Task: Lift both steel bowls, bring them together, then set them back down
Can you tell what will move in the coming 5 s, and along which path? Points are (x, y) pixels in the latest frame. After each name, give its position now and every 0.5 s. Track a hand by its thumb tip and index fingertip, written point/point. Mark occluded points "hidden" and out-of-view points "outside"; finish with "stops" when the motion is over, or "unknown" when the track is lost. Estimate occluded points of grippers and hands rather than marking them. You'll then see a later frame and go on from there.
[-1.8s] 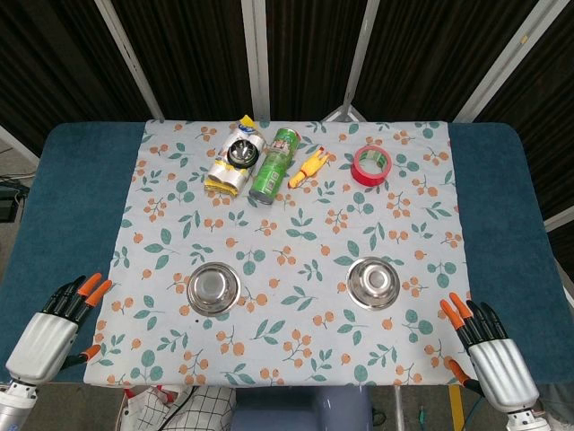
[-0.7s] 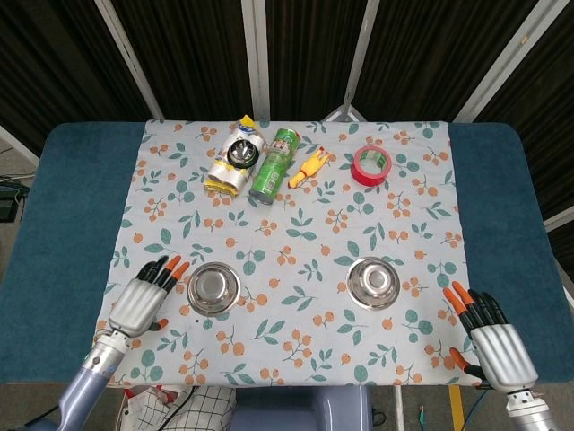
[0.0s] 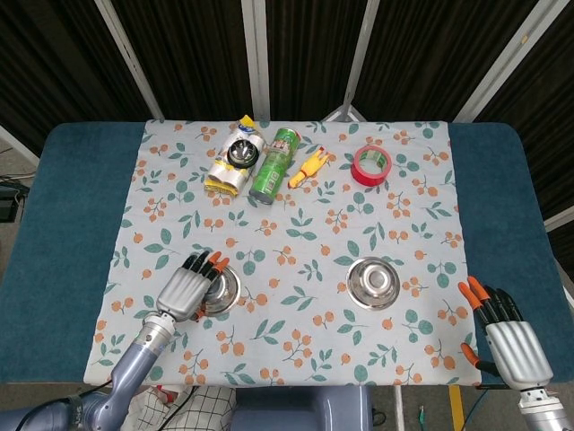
steel bowl: (213, 288) (216, 289) (214, 286) (199, 267) (192, 252) (190, 248) (193, 246) (192, 247) (193, 245) (201, 242) (221, 244)
steel bowl: (373, 283) (373, 283) (373, 283) (373, 283) (373, 283) (373, 283) (371, 285) (371, 285) (368, 281) (362, 259) (361, 246)
left robot hand: (203, 312)/(228, 260) (206, 313)/(231, 264) (205, 310)/(229, 264) (189, 293)/(215, 243) (184, 279)/(207, 227) (183, 276)/(206, 222) (187, 275)/(208, 221) (187, 275)/(208, 222) (187, 273)/(209, 220) (193, 270)/(215, 219) (213, 274)/(235, 223)
right robot hand: (462, 345)/(459, 284) (465, 343)/(463, 282) (458, 339)/(456, 279) (411, 328)/(399, 271) (382, 318)/(361, 263) (382, 307)/(361, 256) (379, 309)/(358, 258) (379, 310)/(359, 259) (376, 303)/(358, 254) (365, 283)/(361, 228) (359, 266)/(361, 221)

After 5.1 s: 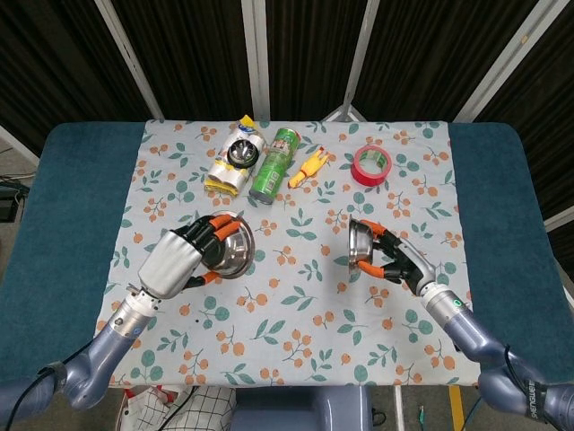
steel bowl: (226, 244) (257, 253) (272, 261) (271, 263) (271, 266) (277, 270) (276, 272) (254, 266) (231, 273) (219, 285) (219, 285)
steel bowl: (361, 244) (326, 257) (300, 272) (300, 274) (313, 264) (304, 275) (312, 270) (336, 263) (357, 270) (359, 277) (349, 290)
left robot hand: (218, 275)/(239, 224) (246, 282)/(271, 235) (257, 288)/(285, 245) (256, 291)/(286, 249) (257, 294)/(286, 252) (263, 296)/(293, 256) (260, 301)/(291, 261) (239, 295)/(268, 253) (218, 299)/(248, 259) (206, 308)/(239, 268) (208, 306)/(238, 261)
right robot hand: (359, 263)/(361, 221) (326, 269)/(337, 242) (302, 286)/(313, 256) (304, 288)/(314, 256) (315, 279)/(327, 250) (307, 290)/(318, 258) (314, 288)/(323, 251) (340, 284)/(338, 237) (365, 291)/(351, 244) (367, 299)/(348, 253) (350, 321)/(334, 268)

